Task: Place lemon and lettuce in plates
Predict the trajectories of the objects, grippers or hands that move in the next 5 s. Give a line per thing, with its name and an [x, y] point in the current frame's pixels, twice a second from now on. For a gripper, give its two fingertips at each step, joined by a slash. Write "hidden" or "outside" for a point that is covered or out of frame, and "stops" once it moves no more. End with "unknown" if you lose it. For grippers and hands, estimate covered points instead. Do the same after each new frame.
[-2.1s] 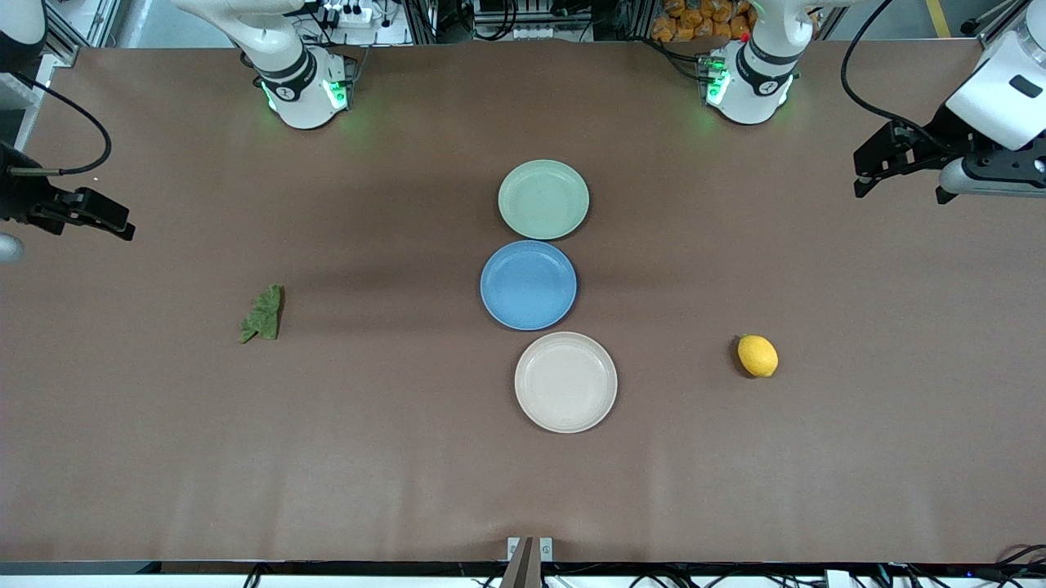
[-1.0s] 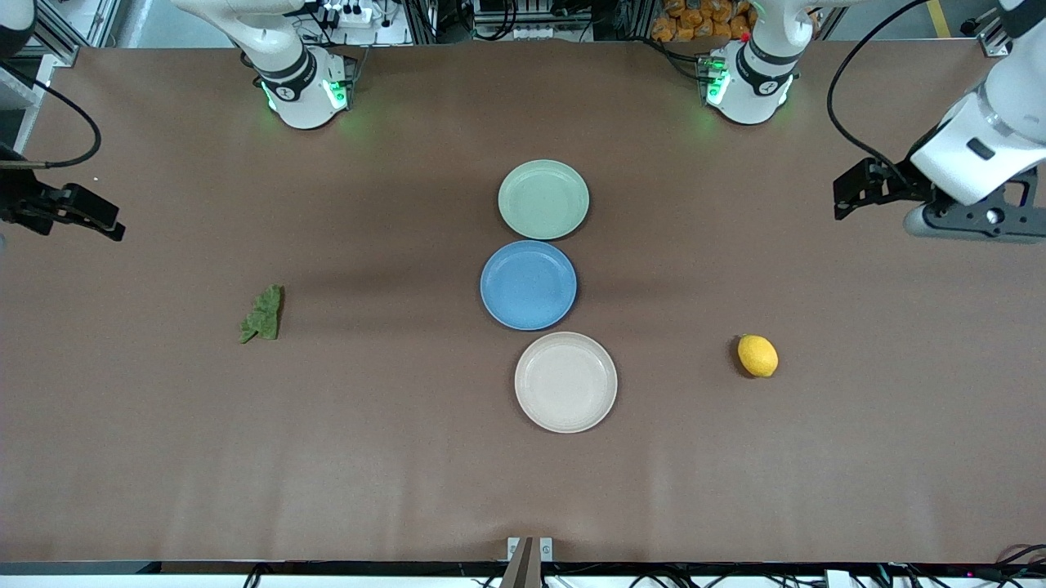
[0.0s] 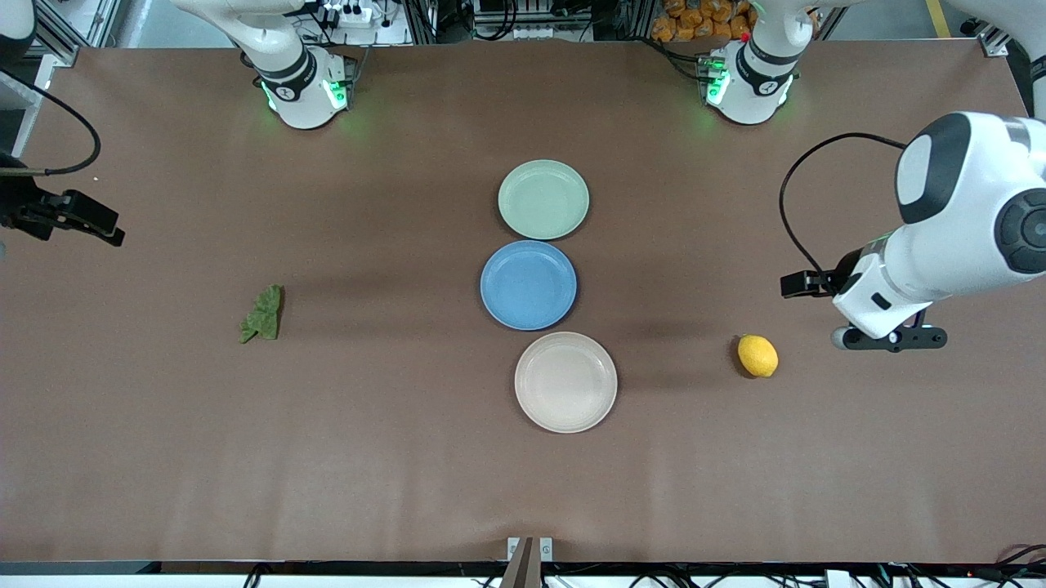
yellow lemon: [757, 356] [757, 356] [757, 356] [757, 356] [757, 356] [758, 356] [755, 363] [727, 379] [677, 381] [624, 383] [592, 387]
green lettuce leaf: [263, 315] [263, 315] [263, 315] [263, 315] [263, 315] [263, 315] [264, 315] [265, 315] [264, 312] [257, 303] [277, 289]
robot's left gripper: [788, 292]/[844, 291] [775, 315]/[827, 312] [767, 337]/[815, 330] [743, 361]/[786, 352] [736, 360]/[778, 351] [741, 360]/[778, 351] [743, 365]/[772, 359] [707, 383]/[736, 376] [655, 386]/[683, 374] [597, 389]/[621, 375] [574, 399]/[596, 383]
robot's right gripper: [53, 235]/[119, 240] [84, 270]/[144, 275] [130, 306]/[183, 309] [169, 314]/[217, 317] [195, 321]/[239, 323] [211, 324]/[254, 327] [233, 326]/[273, 329] [247, 324]/[285, 327] [264, 326]/[271, 326] [259, 317]/[261, 317] [274, 302]/[276, 302]

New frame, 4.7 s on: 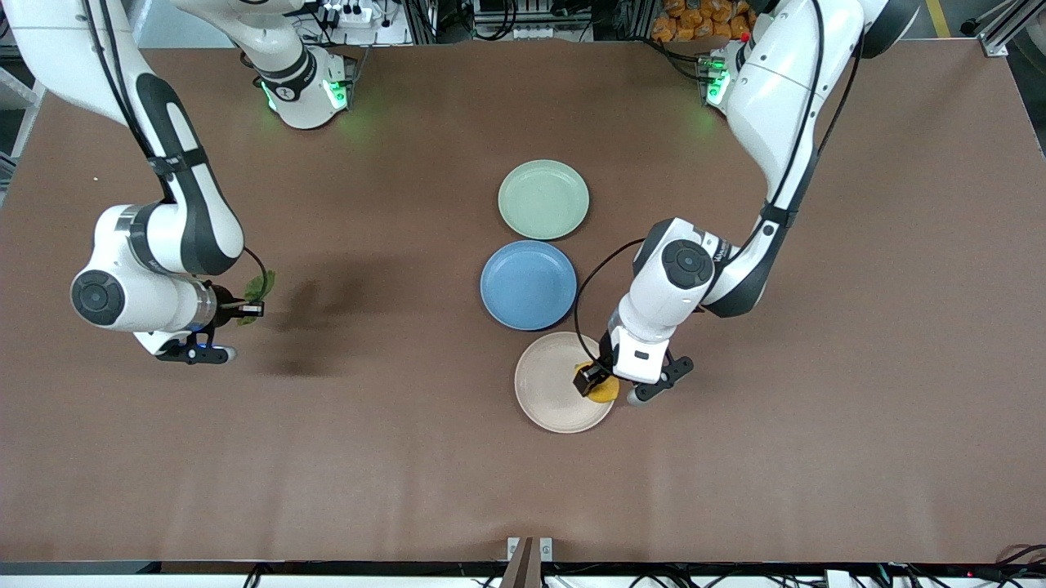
yellow lemon: [598, 384] [585, 390] [570, 411] [561, 409] stops
green lettuce leaf: [253, 299] [301, 279] [380, 245] [468, 213] hidden hidden hidden [543, 204] stops
robot's left gripper: [581, 392]/[605, 377] [570, 399]/[592, 383] [558, 403]/[591, 384] [576, 411]/[611, 389] [606, 412]/[644, 391] [641, 413]/[683, 392] [685, 403]/[734, 389] [731, 382]/[782, 374] [749, 350]/[797, 339] [778, 327]/[825, 316] [778, 305]/[823, 294]
robot's right gripper: [255, 309]/[257, 309] [302, 292]/[304, 291] [387, 259]/[389, 258] [466, 222]/[468, 221] [510, 213]/[512, 213] [536, 201]/[538, 200] [536, 202]/[543, 199] [509, 210]/[546, 198] [456, 230]/[501, 222] [370, 260]/[418, 260] [297, 288]/[346, 295]

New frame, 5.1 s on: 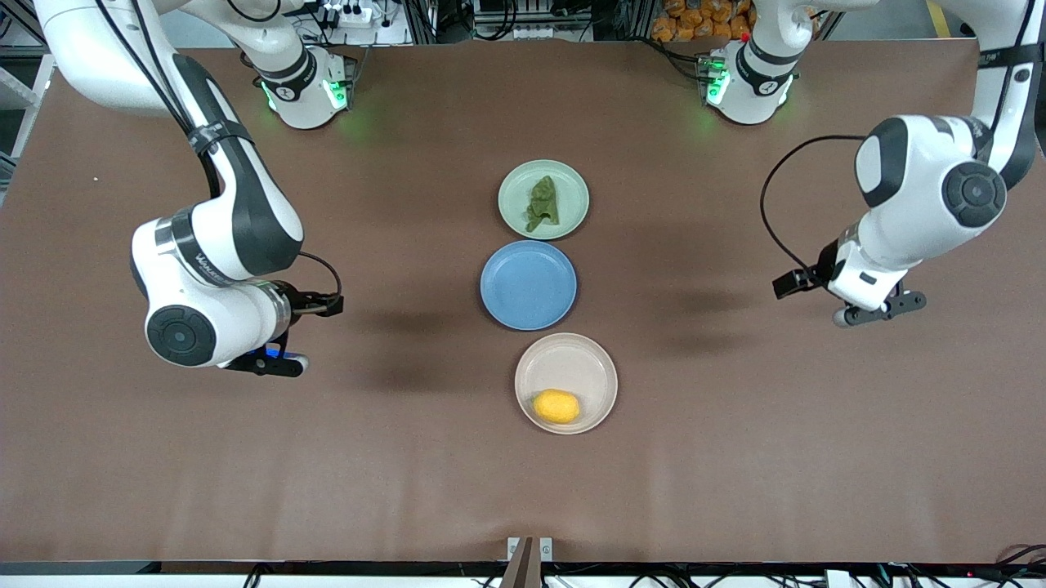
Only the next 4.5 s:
robot's left gripper: [779, 293]/[824, 282] [785, 266]/[830, 255] [834, 274]/[878, 260] [859, 279]/[909, 266] [878, 252]/[938, 248] [896, 238]/[963, 240] [895, 238]/[966, 240] [886, 233]/[957, 237] stops
robot's right gripper: [282, 292]/[332, 297] [224, 295]/[278, 301] [196, 299]/[252, 306] [177, 302]/[233, 310] [146, 300]/[203, 306] [114, 269]/[177, 273] [90, 242]/[157, 246] [57, 250]/[126, 248] stops

